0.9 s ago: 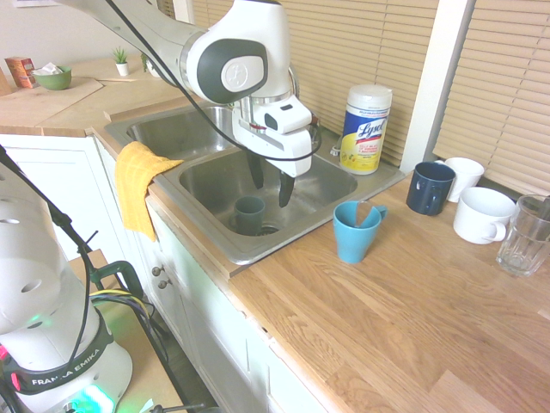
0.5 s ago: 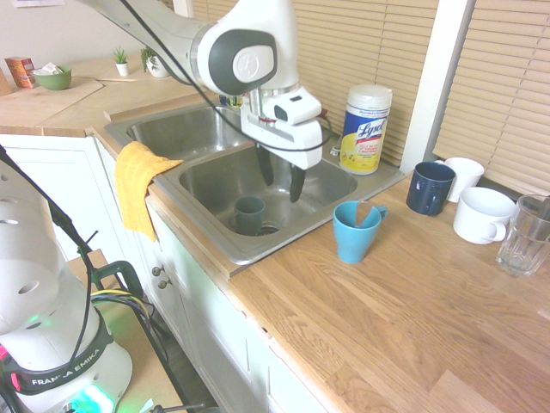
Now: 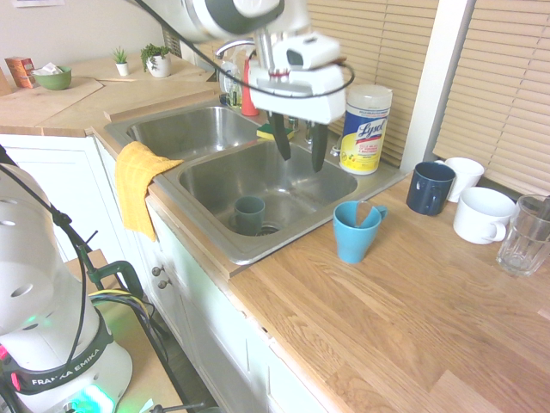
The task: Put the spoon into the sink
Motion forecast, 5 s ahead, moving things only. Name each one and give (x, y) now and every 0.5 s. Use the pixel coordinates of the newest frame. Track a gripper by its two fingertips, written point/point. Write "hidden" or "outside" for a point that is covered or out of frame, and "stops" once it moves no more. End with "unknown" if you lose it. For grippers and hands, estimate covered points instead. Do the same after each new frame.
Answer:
metal spoon: (360, 218) (360, 218) (360, 218) (357, 218) (353, 219) (351, 219) (352, 219) (364, 206) (342, 157) (305, 129) (284, 172)
robot gripper: (287, 159)/(316, 171) (318, 190)/(362, 199) (328, 209)/(374, 220) (330, 221)/(367, 231) (330, 229)/(354, 237) (338, 232)/(346, 233) (341, 233)/(345, 235) (359, 194)/(363, 195) (335, 131)/(339, 131) (298, 110)/(302, 109) (279, 157)/(283, 157)

